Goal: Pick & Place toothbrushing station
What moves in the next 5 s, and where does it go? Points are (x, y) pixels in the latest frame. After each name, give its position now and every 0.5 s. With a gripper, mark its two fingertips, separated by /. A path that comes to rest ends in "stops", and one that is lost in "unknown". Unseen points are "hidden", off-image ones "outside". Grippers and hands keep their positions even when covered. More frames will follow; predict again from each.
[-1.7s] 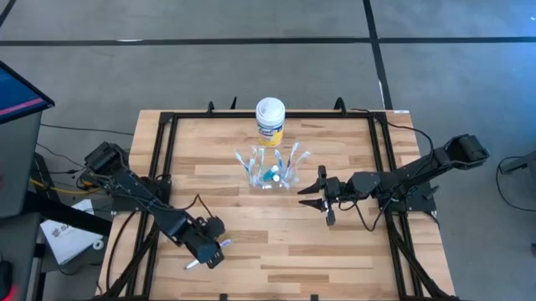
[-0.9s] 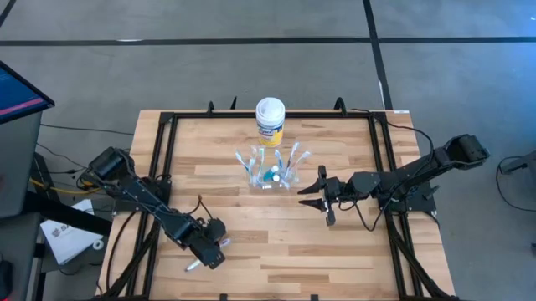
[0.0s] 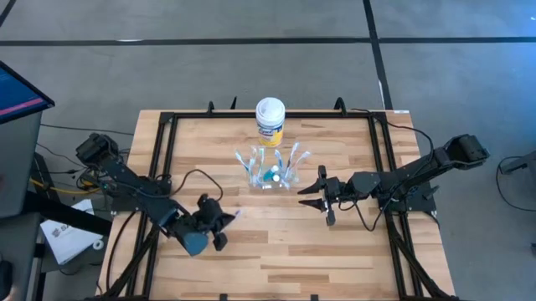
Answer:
white and purple toothbrush: (221, 230) (236, 212) (247, 193) (251, 177) (251, 171) stops
robot's left gripper: (234, 218)/(234, 218) (241, 198)/(241, 198) (255, 188)/(255, 188) (250, 174)/(250, 174) (251, 166)/(251, 166) (253, 166)/(253, 166) (256, 166)/(256, 166) (257, 168)/(257, 168) (257, 170)/(257, 170) (257, 172)/(258, 173) (256, 171)/(259, 175)

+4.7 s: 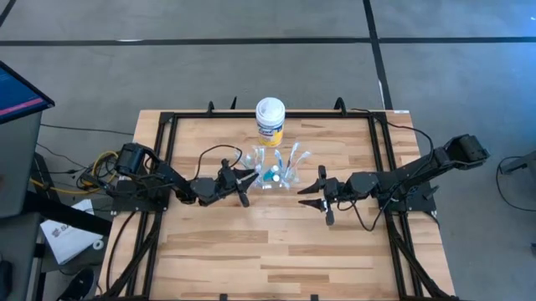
robot's left gripper: (256, 170)/(258, 173) (256, 169)/(258, 174) (245, 168)/(248, 173) (238, 172)/(240, 177) (237, 173)/(239, 178) (233, 175)/(234, 181) (222, 174)/(223, 180) (214, 171)/(214, 177) (214, 173)/(214, 179) (208, 168)/(208, 174) (209, 171)/(209, 176)
robot's right gripper: (298, 201)/(297, 194) (298, 202)/(297, 194) (298, 202)/(297, 194) (305, 179)/(305, 172) (321, 171)/(322, 164) (340, 168)/(340, 165) (344, 173)/(344, 173) stops

